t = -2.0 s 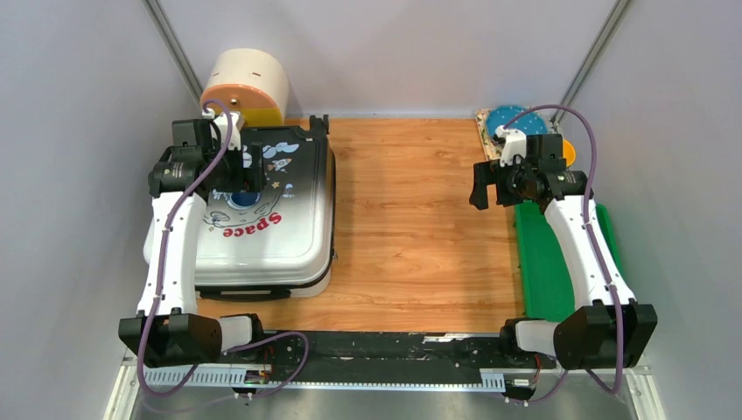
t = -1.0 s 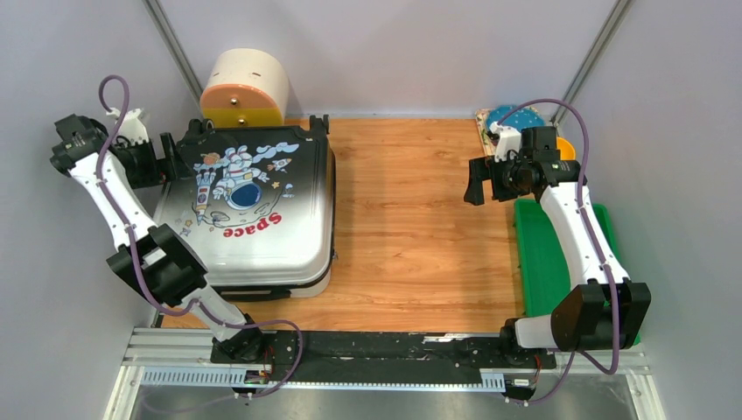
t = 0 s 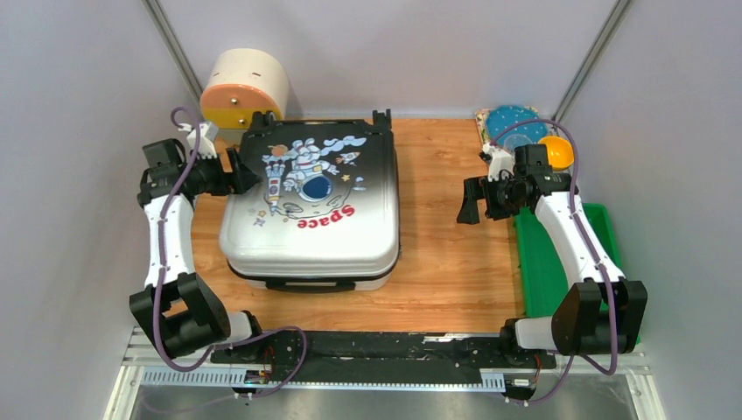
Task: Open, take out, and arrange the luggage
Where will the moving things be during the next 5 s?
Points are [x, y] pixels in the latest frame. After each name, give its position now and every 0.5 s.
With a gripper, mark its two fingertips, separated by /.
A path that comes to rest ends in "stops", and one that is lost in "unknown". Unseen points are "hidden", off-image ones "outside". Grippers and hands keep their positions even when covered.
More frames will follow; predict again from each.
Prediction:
space-print hard-shell suitcase: [312, 203] [363, 201] [365, 193] [365, 189] [365, 189] [365, 189] [368, 177] [370, 167] stops
robot's left gripper: [241, 182]/[263, 180] [288, 183]/[306, 180] [299, 162]/[314, 156] [302, 144]/[316, 140] [277, 195]/[292, 200] [278, 213]/[293, 218] [290, 183]/[300, 181] [284, 172]/[294, 169] [287, 180]/[297, 180] stops
robot's right gripper: [458, 220]/[484, 214] [450, 232]/[472, 227] [445, 203]/[465, 202] [448, 170]/[468, 171] [446, 238]/[466, 219] [430, 264]/[448, 247] [428, 246]/[446, 234] [463, 217]/[486, 203] [457, 236]/[465, 217] [451, 224]/[455, 211] [447, 224]/[450, 215]

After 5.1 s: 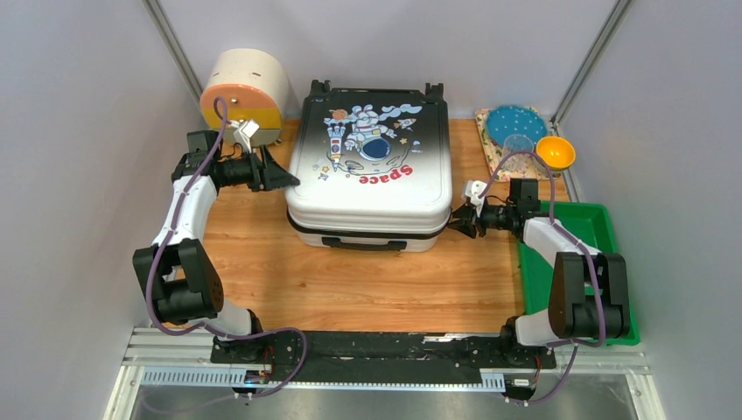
robot's right gripper: [446, 224]/[448, 215] [446, 220]/[446, 220] [449, 225]/[449, 225] [438, 252]/[438, 252] [450, 243]/[457, 228] [445, 226]/[449, 214] [445, 223]/[446, 220] [448, 224]/[448, 224] [441, 237]/[441, 237] [420, 247]/[420, 247] [424, 240]/[424, 240]

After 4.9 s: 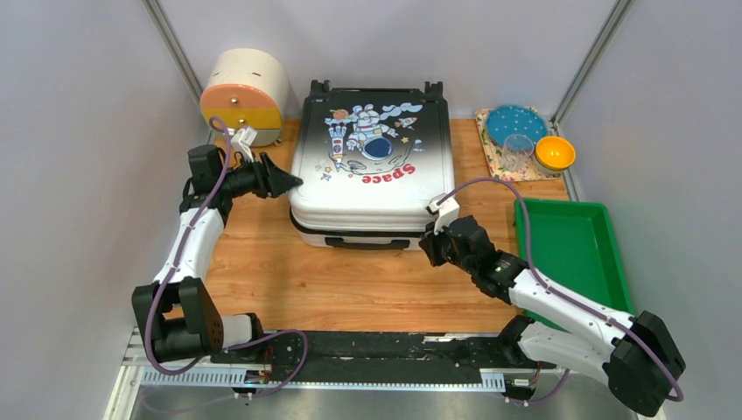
space-print hard-shell suitcase: [372, 167] [403, 164] [405, 164] [408, 163] [411, 160] [408, 162] [403, 166] stops
robot's left gripper: [294, 181]/[303, 182] [333, 193]/[341, 196] [334, 195]/[342, 197] [338, 196]/[344, 195] [341, 194]/[347, 190] [315, 214]/[319, 208] [290, 228]/[297, 225] [316, 247]/[323, 255] [325, 237]/[331, 246] [329, 239]/[329, 239] [320, 235]/[320, 235]
robot's right gripper: [420, 243]/[420, 243] [450, 233]/[450, 233] [400, 244]/[400, 244] [360, 249]/[360, 249] [348, 242]/[348, 242] [319, 236]/[323, 234] [283, 216]/[298, 206] [363, 177]/[380, 166] [390, 187]/[406, 174] [399, 202]/[414, 188] [410, 208]/[424, 192]

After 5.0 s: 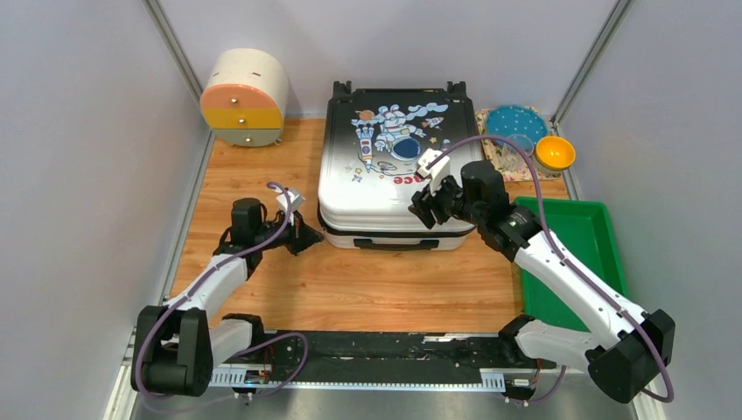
robot's left gripper: [321, 235]/[321, 235] [307, 220]/[307, 220] [309, 220]/[309, 220] [309, 221]/[309, 221] [311, 221]/[311, 221] [313, 220]/[313, 220] [311, 219]/[311, 219] [306, 217]/[306, 217] [302, 203]/[302, 203] [311, 188]/[311, 188] [317, 172]/[317, 172]
robot's right gripper: [410, 208]/[424, 191] [414, 207]/[427, 191] [388, 267]/[390, 248] [377, 265]/[381, 246] [373, 254]/[377, 240] [372, 247]/[376, 237] [374, 244]/[374, 244] [376, 251]/[376, 250] [380, 254]/[380, 253] [390, 260]/[390, 260] [406, 272]/[406, 271]

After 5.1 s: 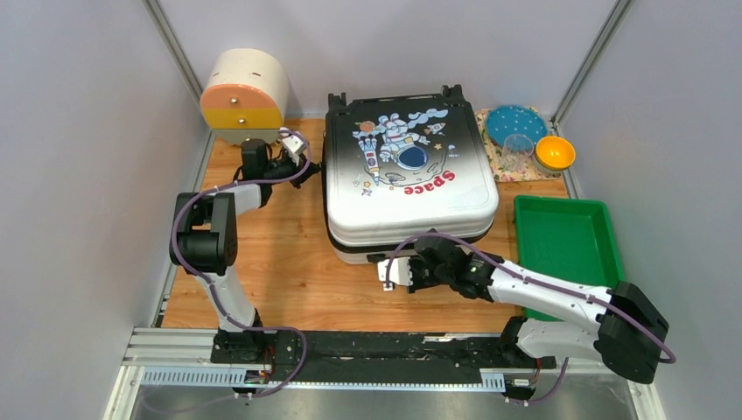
space-print hard-shell suitcase: [408, 175] [410, 180] [412, 182] [412, 182] [412, 182] [411, 183] [408, 184] [393, 165] stops
robot's left gripper: [318, 167]/[318, 167] [317, 155]/[317, 155] [298, 158]/[310, 169] [286, 89]/[302, 97] [331, 85]/[349, 92] [337, 81]/[356, 94] [322, 96]/[339, 114] [291, 127]/[310, 142] [297, 138]/[316, 151] [299, 154]/[314, 164] [308, 159]/[319, 167]
robot's right gripper: [409, 274]/[409, 273] [415, 279]/[415, 278] [423, 302]/[418, 277] [417, 277]/[423, 249] [461, 227]/[485, 221] [474, 234]/[497, 241] [457, 237]/[477, 248] [463, 181]/[482, 189] [467, 168]/[487, 167] [446, 236]/[463, 224] [455, 223]/[474, 214]

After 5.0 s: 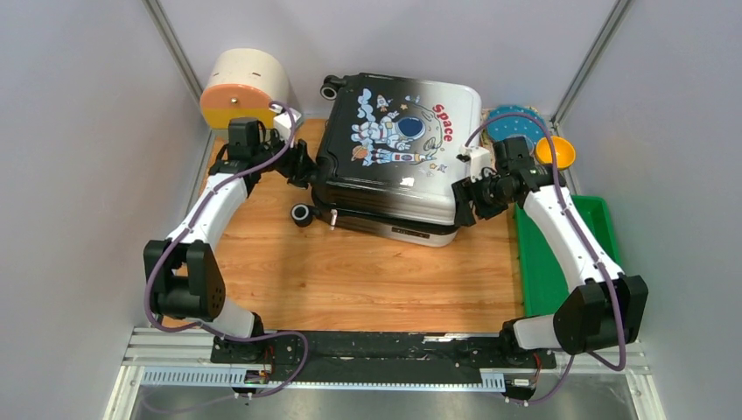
robot's left gripper: [308, 160]/[319, 168] [294, 208]/[307, 215] [325, 234]/[339, 244] [330, 224]/[343, 229] [339, 222]/[339, 222] [315, 220]/[315, 220] [310, 219]/[310, 219] [293, 220]/[297, 214] [290, 219]/[302, 224] [304, 208]/[313, 217] [315, 213]/[315, 213]
robot's right gripper: [456, 222]/[475, 213] [457, 209]/[477, 197] [451, 210]/[472, 194] [450, 212]/[471, 192] [450, 212]/[471, 191] [449, 206]/[467, 188] [453, 205]/[472, 184] [450, 204]/[470, 179] [442, 206]/[461, 178] [436, 206]/[454, 177] [436, 207]/[453, 178]

